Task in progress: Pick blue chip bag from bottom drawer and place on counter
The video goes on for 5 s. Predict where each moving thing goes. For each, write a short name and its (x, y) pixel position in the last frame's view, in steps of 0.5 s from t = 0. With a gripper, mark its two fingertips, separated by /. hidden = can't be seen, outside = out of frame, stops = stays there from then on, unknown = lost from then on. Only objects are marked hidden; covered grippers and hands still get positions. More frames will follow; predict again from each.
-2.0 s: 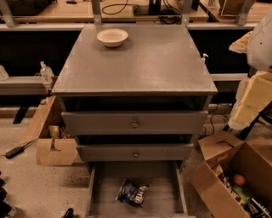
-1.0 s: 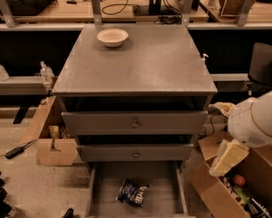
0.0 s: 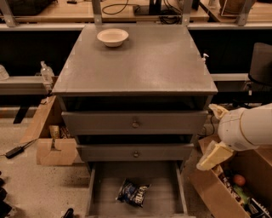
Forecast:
robot gripper with yellow fingers: (209, 106)/(198, 167) (200, 120)/(187, 174) (196, 130)/(179, 177) (196, 142)/(180, 187) (188, 153)/(172, 196) (174, 164)/(160, 204) (163, 171)/(149, 208) (152, 175)/(139, 211) (144, 177)/(131, 212) (137, 179)/(125, 214) (134, 181)/(125, 209)

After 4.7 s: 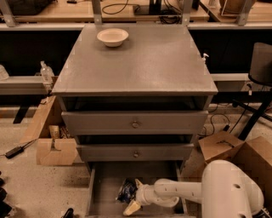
blue chip bag: (133, 193) (132, 193) (130, 192) (130, 192) (130, 192) (134, 194) (143, 192) (156, 184) (165, 176) (158, 178) (156, 178)
robot gripper with yellow fingers: (136, 180)/(125, 214) (133, 182)/(126, 207) (132, 186)/(127, 200) (131, 186)/(127, 200) (131, 186)/(126, 199) (134, 186)/(130, 200) (142, 184)/(139, 198) (155, 176)/(152, 190) (164, 168)/(162, 182) (157, 168)/(155, 184) (155, 168)/(153, 184)

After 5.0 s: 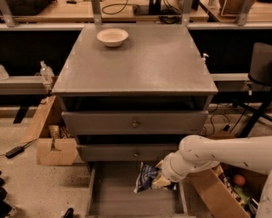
blue chip bag: (156, 178) (157, 166) (161, 146) (167, 116) (168, 86) (170, 68) (172, 65) (171, 56) (166, 49) (163, 43) (162, 42)
robot gripper with yellow fingers: (155, 168)/(153, 184) (157, 155)/(155, 171) (162, 134)/(159, 151) (168, 104)/(164, 122) (169, 74)/(164, 92) (171, 57)/(165, 74) (172, 54)/(167, 71) (171, 45)/(166, 61) (166, 40)/(162, 53) (163, 37)/(159, 47) (162, 35)/(159, 46)

